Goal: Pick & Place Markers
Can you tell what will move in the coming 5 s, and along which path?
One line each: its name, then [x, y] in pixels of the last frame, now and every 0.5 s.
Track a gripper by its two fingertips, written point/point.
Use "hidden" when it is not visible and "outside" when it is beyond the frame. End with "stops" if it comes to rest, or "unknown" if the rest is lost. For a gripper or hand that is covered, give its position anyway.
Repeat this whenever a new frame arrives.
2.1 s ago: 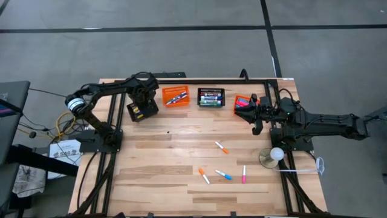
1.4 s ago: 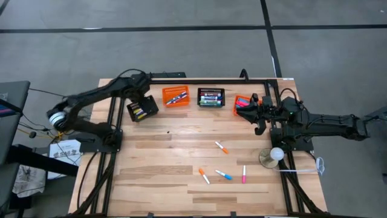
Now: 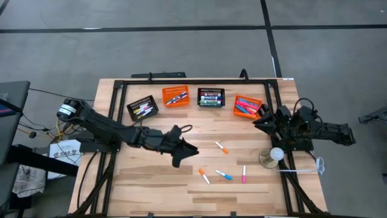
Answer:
robot's left gripper: [198, 149]/[199, 152] [207, 155]/[208, 157] [209, 153]/[210, 154] [209, 144]/[210, 143] [210, 146]/[212, 145] [225, 157]/[227, 156] [208, 179]/[212, 177] [204, 177]/[207, 175] [206, 181]/[209, 179] [203, 180]/[206, 178] [204, 176]/[207, 175]

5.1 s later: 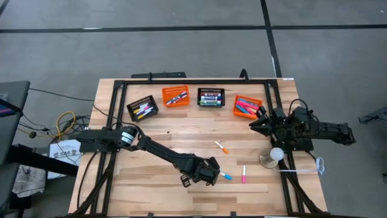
robot's left gripper: [203, 176]/[207, 174] [201, 177]/[205, 175] [197, 181]/[200, 179] [190, 178]/[194, 176] [191, 177]/[194, 175] [191, 176]/[195, 174] [191, 175]/[195, 173] [191, 175]/[195, 173] [192, 174]/[194, 174] [192, 171]/[194, 171] [187, 160]/[189, 159]

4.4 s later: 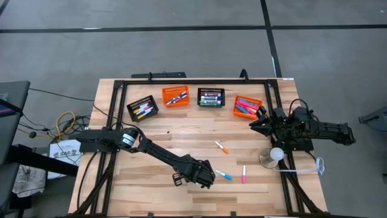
robot's left gripper: [192, 173]/[194, 172] [187, 161]/[189, 161] [189, 157]/[191, 156] [175, 143]/[178, 143] [149, 121]/[152, 120] [137, 109]/[139, 110] [140, 94]/[142, 95] [141, 106]/[142, 108] [143, 105]/[144, 107] [144, 105]/[145, 106] [141, 108]/[143, 109]

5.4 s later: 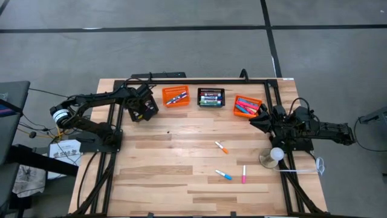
robot's left gripper: [142, 108]/[144, 110] [142, 105]/[146, 109] [146, 99]/[150, 102] [148, 95]/[153, 98] [169, 102]/[173, 105] [177, 111]/[180, 114] [189, 126]/[191, 129] [188, 125]/[190, 129] [173, 122]/[174, 126] [165, 127]/[166, 131] [165, 127]/[166, 131]
robot's right gripper: [250, 122]/[249, 120] [250, 122]/[249, 120] [250, 122]/[249, 120] [250, 122]/[249, 120] [250, 122]/[249, 121] [250, 120]/[249, 119] [245, 132]/[244, 130] [240, 139]/[239, 138] [231, 142]/[231, 140] [224, 146]/[224, 145] [225, 147]/[226, 145]

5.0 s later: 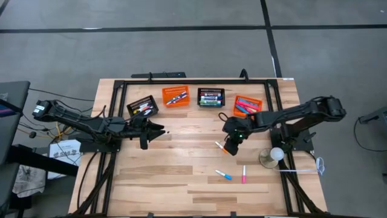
white marker with orange cap: [222, 148] [222, 148] [222, 148] [222, 148] [222, 148] hidden hidden hidden hidden hidden [194, 137]
robot's right gripper: [225, 147]/[226, 145] [225, 150]/[225, 149] [221, 152]/[223, 147] [220, 148]/[223, 142] [224, 152]/[227, 145] [222, 151]/[226, 144] [223, 151]/[227, 144] [222, 150]/[226, 143] [223, 147]/[225, 144] [218, 143]/[219, 143] [201, 138]/[201, 138]

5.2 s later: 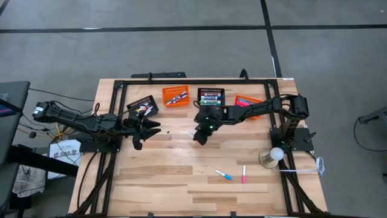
white marker with orange cap: [194, 137] [181, 130] [174, 124] [173, 120] [173, 120] [172, 120] [171, 119] stops
robot's left gripper: [161, 124]/[161, 130] [161, 124]/[161, 129] [164, 120]/[164, 124] [169, 118]/[168, 121] [168, 116]/[168, 119] [168, 113]/[168, 116] stops
robot's right gripper: [195, 139]/[195, 139] [179, 135]/[179, 134] [175, 127]/[175, 126] [173, 122]/[173, 122] [173, 123]/[173, 122] [173, 123]/[173, 122] [172, 122]/[172, 122] stops

